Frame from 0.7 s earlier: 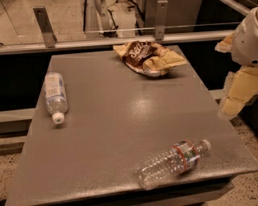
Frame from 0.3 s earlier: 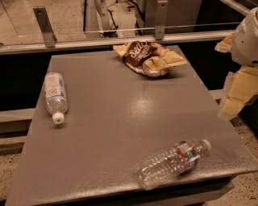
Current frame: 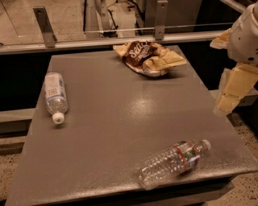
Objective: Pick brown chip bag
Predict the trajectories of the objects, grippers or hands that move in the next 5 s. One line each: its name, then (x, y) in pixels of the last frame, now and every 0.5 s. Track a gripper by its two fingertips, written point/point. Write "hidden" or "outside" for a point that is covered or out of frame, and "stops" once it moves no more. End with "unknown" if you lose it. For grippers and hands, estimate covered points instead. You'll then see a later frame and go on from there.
brown chip bag: (149, 58) (149, 58) (149, 58) (149, 58) (149, 58) (149, 58) (149, 58) (149, 58) (147, 56) (142, 53) (132, 49)
robot gripper: (219, 114)/(212, 45) (171, 87)/(173, 27) (150, 79)/(157, 26) (143, 80)/(151, 32) (140, 80)/(149, 39) (144, 79)/(154, 41) (146, 77)/(156, 43) (146, 74)/(154, 45) (144, 67)/(149, 49) (140, 57)/(144, 45) (135, 46)/(138, 37)

